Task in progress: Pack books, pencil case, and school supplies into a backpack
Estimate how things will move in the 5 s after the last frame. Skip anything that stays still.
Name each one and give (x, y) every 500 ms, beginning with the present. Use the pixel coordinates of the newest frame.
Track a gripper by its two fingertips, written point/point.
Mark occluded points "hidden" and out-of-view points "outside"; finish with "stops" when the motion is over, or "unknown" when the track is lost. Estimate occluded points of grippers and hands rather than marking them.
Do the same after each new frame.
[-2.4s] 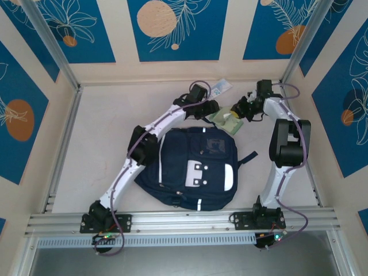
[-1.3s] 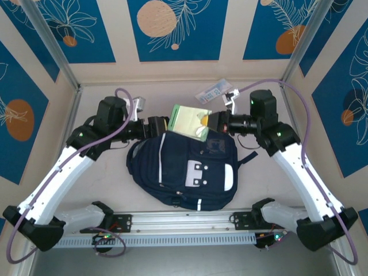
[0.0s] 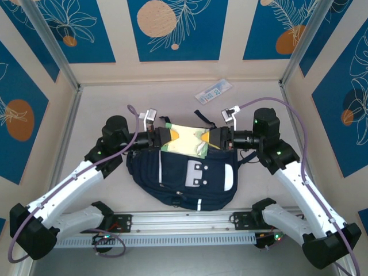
green book: (185, 141) (185, 138) (183, 140) (155, 144) (116, 141) (101, 141) (96, 142) (101, 142) (123, 142) (150, 145) (170, 148)
navy backpack: (184, 168) (184, 168) (184, 168) (184, 168) (184, 168) (184, 168) (184, 168) (185, 166) (192, 162) (196, 157) (198, 155)
robot's left gripper: (176, 131)/(176, 130) (176, 126)/(177, 125) (175, 129)/(175, 128) (140, 136)/(142, 134) (98, 139)/(101, 137) (84, 139)/(87, 137) (78, 142)/(81, 141) (85, 140)/(88, 138) (106, 136)/(109, 135) (145, 145)/(147, 143) (161, 142)/(163, 140)
robot's right gripper: (204, 129)/(206, 131) (203, 128)/(212, 136) (201, 136)/(202, 136) (208, 134)/(209, 134) (173, 148)/(174, 148) (146, 147)/(165, 148) (155, 151)/(161, 151) (159, 145)/(160, 145) (186, 134)/(186, 134) (200, 126)/(200, 126) (202, 123)/(202, 124)

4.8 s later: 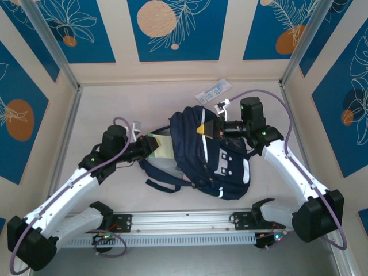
clear plastic pencil case: (213, 91) (213, 91) (213, 91) (213, 91) (213, 91) (213, 91) (213, 92) (215, 94) (229, 107) (245, 123) (262, 140)
navy backpack: (198, 155) (198, 155) (198, 155) (197, 159) (197, 163) stops
robot's left gripper: (154, 141)/(155, 139) (181, 148)/(183, 147) (188, 148)/(200, 143) (141, 143)/(155, 138) (132, 138)/(149, 135) (142, 137)/(158, 135) (143, 139)/(159, 137) (138, 145)/(154, 143) (139, 145)/(155, 143) (140, 147)/(156, 145) (137, 153)/(152, 151)
robot's right gripper: (201, 124)/(201, 124) (202, 124)/(202, 124) (205, 124)/(205, 124) (204, 129)/(204, 129) (206, 123)/(215, 125) (218, 99)/(218, 99) (208, 90)/(208, 90) (209, 92)/(209, 92) (231, 103)/(231, 104) (253, 116)/(253, 116) (267, 154)/(267, 154)

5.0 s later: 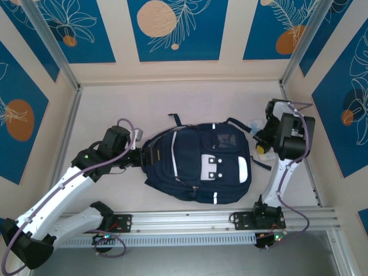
clear plastic pencil case: (262, 140) (262, 143) (263, 146) (262, 147) (260, 145) (259, 144) (258, 146) (258, 149) (261, 150) (263, 152) (260, 151)
robot's left gripper: (137, 153)/(152, 151) (148, 150)/(162, 148) (186, 145)/(200, 146) (186, 148)/(199, 150) (182, 148)/(196, 151) (177, 150)/(191, 152) (174, 153)/(188, 155) (173, 152)/(187, 154) stops
robot's right gripper: (267, 154)/(267, 154) (265, 147)/(271, 153) (267, 137)/(284, 148) (262, 143)/(275, 148) (268, 145)/(269, 146) (266, 134)/(277, 142) (257, 131)/(274, 139) (261, 143)/(278, 152) (267, 139)/(283, 151) (265, 142)/(278, 156) (263, 144)/(273, 152)

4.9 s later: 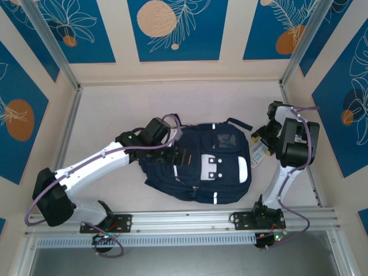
clear plastic pencil case: (260, 151) (259, 151) (263, 151) (268, 154) (269, 154) (269, 154) (263, 152) (255, 149) (243, 149) (231, 149) (226, 147)
navy backpack: (197, 163) (197, 163) (197, 163) (197, 163) (197, 163) (197, 163) (197, 163) (196, 164) (192, 166) (189, 168) (188, 169)
robot's left gripper: (171, 154)/(185, 155) (170, 153)/(184, 154) (169, 153)/(183, 155) (169, 153)/(183, 154) (206, 135)/(220, 138) (237, 135)/(250, 137) (223, 137)/(236, 140) (216, 137)/(229, 139) (195, 136)/(209, 137) (161, 137)/(175, 137) (164, 145)/(178, 146)
robot's right gripper: (263, 143)/(274, 153) (265, 144)/(272, 151) (268, 144)/(273, 150) (275, 143)/(276, 145) (284, 143)/(294, 158) (280, 144)/(290, 158) (276, 147)/(283, 154) (273, 143)/(273, 144) (241, 136)/(242, 136) (245, 130)/(245, 130) (247, 124)/(255, 131)

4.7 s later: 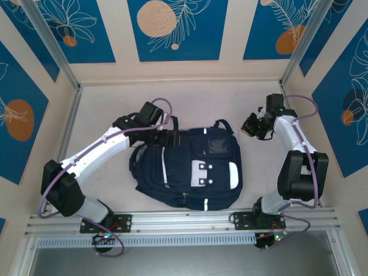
clear plastic pencil case: (227, 148) (226, 147) (226, 145) (225, 145) (231, 144) (234, 136) (232, 128) (231, 123) (230, 120) (231, 121) (224, 120)
navy backpack: (187, 169) (188, 168) (188, 167) (187, 167) (178, 166) (173, 165) (173, 165) (172, 164) stops
robot's left gripper: (158, 139)/(172, 138) (169, 156)/(183, 158) (166, 160)/(179, 160) (167, 159)/(180, 159) (139, 152)/(152, 149) (139, 147)/(153, 143) (163, 136)/(178, 134) (187, 130)/(204, 135) (213, 122)/(226, 139) (221, 123)/(223, 125) (224, 122)/(225, 123)
robot's right gripper: (249, 129)/(249, 130) (248, 122)/(255, 130) (237, 126)/(243, 132) (232, 133)/(232, 133) (250, 122)/(250, 123) (252, 109)/(252, 110) (240, 99)/(240, 100) (249, 101)/(249, 102) (247, 101)/(247, 102) (245, 103)/(245, 104) (247, 99)/(251, 111)

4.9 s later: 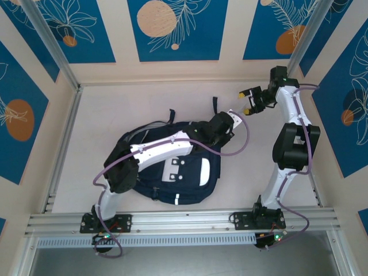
clear plastic pencil case: (232, 121) (193, 117) (155, 112) (134, 114) (128, 115) (123, 112) (127, 114) (137, 122) (131, 124) (127, 126) (134, 132)
navy backpack: (170, 162) (170, 162) (170, 163) (170, 163) (170, 163) (178, 162) (196, 160) (201, 160) stops
robot's left gripper: (223, 122)/(223, 123) (226, 109)/(226, 109) (148, 110)/(148, 110) (119, 129)/(120, 129) (114, 124)/(115, 124) (111, 123)/(111, 123) (120, 125)/(121, 125) (126, 130)/(126, 130) (121, 133)/(121, 133) (116, 135)/(117, 135) (114, 137)/(115, 137)
robot's right gripper: (244, 99)/(248, 110) (258, 90)/(269, 107) (234, 105)/(248, 117) (197, 163)/(203, 162) (175, 156)/(175, 156) (163, 159)/(163, 159) (201, 161)/(201, 161) (184, 151)/(196, 151) (172, 149)/(184, 149) (172, 155)/(183, 151) (179, 147)/(180, 146)

